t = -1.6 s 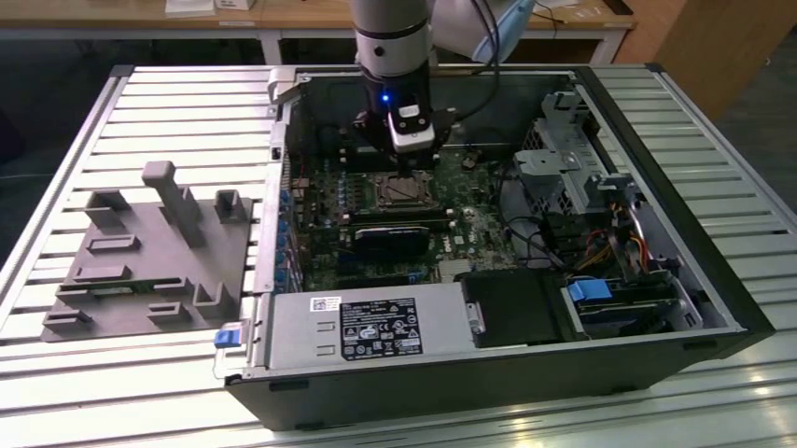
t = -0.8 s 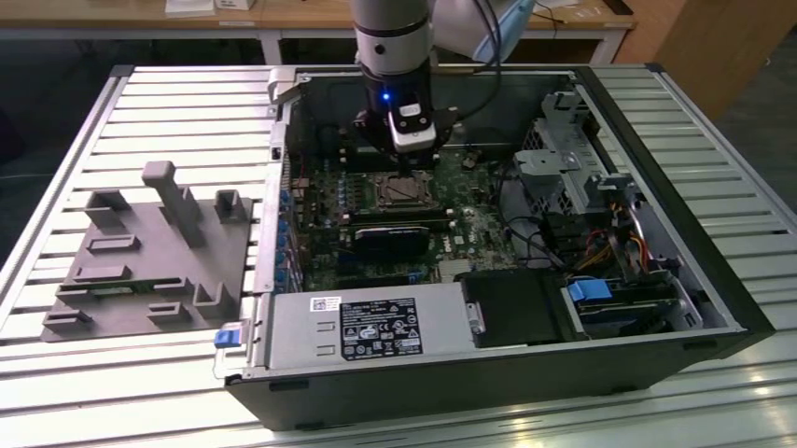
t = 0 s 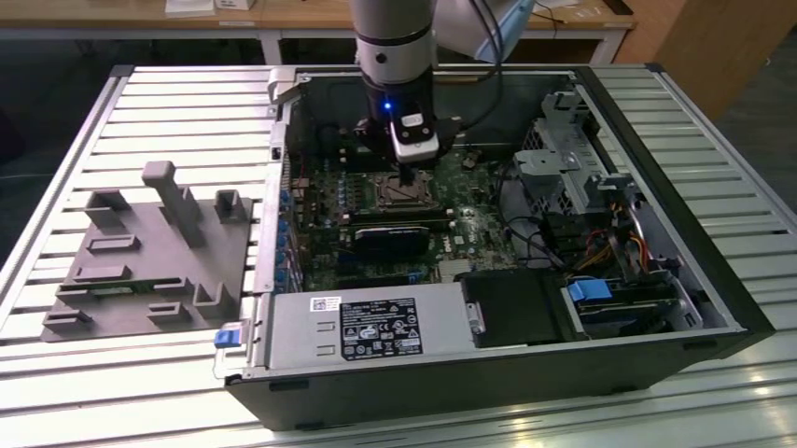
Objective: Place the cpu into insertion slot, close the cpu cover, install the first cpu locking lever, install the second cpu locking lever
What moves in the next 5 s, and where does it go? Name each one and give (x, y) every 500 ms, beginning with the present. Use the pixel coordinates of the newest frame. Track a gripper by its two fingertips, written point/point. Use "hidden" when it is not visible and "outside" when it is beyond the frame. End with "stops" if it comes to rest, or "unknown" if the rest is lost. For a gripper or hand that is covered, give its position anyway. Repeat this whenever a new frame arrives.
gripper: (410, 181)/(410, 181) (411, 186)/(411, 186) (412, 190)/(412, 190) (412, 192)/(412, 192) (410, 193)/(410, 193) (408, 195)/(408, 195) (406, 199)/(406, 199) (401, 201)/(401, 201) (394, 203)/(394, 203) stops

